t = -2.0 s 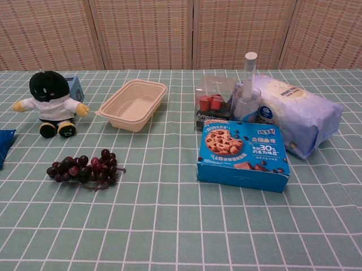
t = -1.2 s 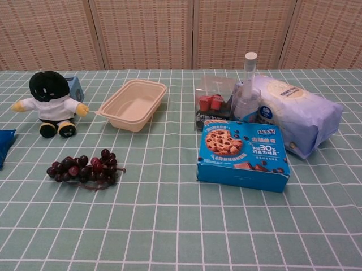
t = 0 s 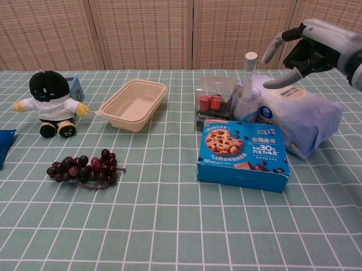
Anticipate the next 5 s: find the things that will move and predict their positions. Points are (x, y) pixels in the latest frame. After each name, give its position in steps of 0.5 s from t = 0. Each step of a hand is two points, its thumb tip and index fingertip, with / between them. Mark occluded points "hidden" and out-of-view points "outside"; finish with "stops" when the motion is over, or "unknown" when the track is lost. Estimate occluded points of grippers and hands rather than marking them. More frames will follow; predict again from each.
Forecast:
clear test tube with white stopper: (248, 86) (248, 86) (248, 86) (248, 86) (250, 87) (254, 85) (261, 76) (265, 56) (268, 32) (245, 39) (227, 53)
right robot hand: (265, 85)/(264, 62) (250, 95)/(251, 73) (243, 95)/(246, 77) (239, 91)/(244, 79) (237, 90)/(248, 79) (240, 86)/(254, 77) (245, 74)/(260, 65) (249, 53)/(265, 42) (260, 11)/(275, 7) (237, 14)/(255, 5) (211, 39)/(229, 28)

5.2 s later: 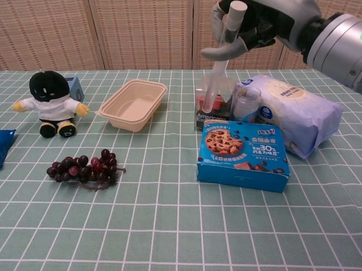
clear test tube with white stopper: (222, 58) (217, 40) (230, 50) (231, 50) (230, 50) (226, 50) (230, 54) (232, 58) (237, 60) (262, 38) (281, 27)
right robot hand: (202, 53)/(219, 41) (209, 9)/(229, 0) (209, 46)/(227, 33) (210, 44)/(229, 32) (210, 41)/(230, 29) (210, 31)/(231, 20) (214, 35)/(233, 25) (213, 47)/(232, 36) (220, 43)/(239, 32) (248, 18)/(266, 12) (270, 4)/(286, 0)

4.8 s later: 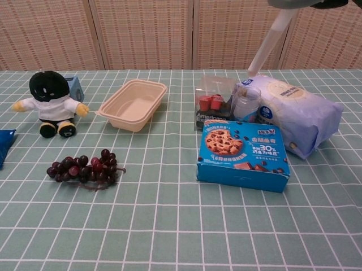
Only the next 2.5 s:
clear test tube with white stopper: (280, 24) (282, 33) (277, 47) (272, 61) (265, 73) (260, 82)
right robot hand: (269, 1)/(285, 0) (271, 11)/(288, 1) (264, 32)/(281, 21) (257, 50)/(273, 41) (251, 67)/(263, 57) (258, 68)/(258, 40)

